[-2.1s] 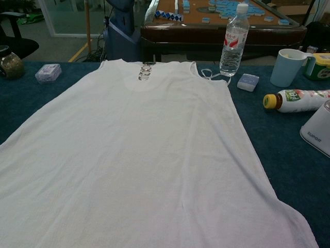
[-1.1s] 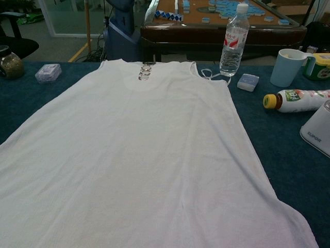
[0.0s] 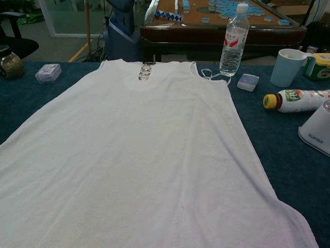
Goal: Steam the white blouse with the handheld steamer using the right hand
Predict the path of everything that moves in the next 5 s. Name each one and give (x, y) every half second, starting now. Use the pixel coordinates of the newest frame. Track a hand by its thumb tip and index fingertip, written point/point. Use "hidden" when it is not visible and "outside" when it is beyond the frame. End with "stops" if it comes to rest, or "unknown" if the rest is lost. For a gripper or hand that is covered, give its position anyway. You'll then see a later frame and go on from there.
white handheld steamer: (329, 132) (329, 130) (329, 131) (329, 128) (326, 124) (321, 120) (325, 119) (328, 113) (316, 103) (284, 105) (228, 106)

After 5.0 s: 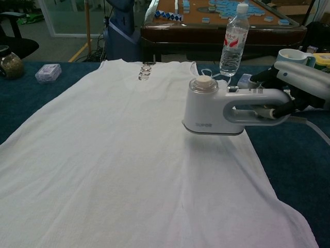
white handheld steamer: (228, 106) (169, 121) (142, 130) (144, 133) (156, 135) (166, 140) (158, 151) (164, 128) (162, 138) (167, 150) (188, 144)
right robot hand: (256, 110)/(251, 90) (191, 119)/(188, 102) (165, 126)/(161, 109) (166, 131)/(163, 115) (179, 133)/(175, 117) (189, 137)/(185, 120) (182, 146)/(177, 129) (187, 123)/(183, 108) (185, 132)/(180, 116) (191, 142)/(184, 125) (214, 137)/(206, 119)

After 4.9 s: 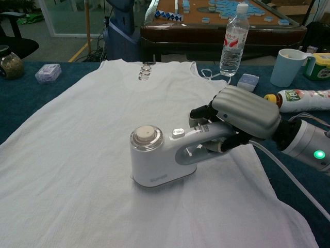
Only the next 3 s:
white handheld steamer: (177, 153) (234, 111) (288, 107) (301, 117) (307, 125) stops
right robot hand: (203, 144)/(194, 126) (258, 109)/(252, 90) (315, 109)/(311, 91) (329, 121)/(326, 98) (329, 129)/(321, 89) (329, 129)/(317, 92) outside

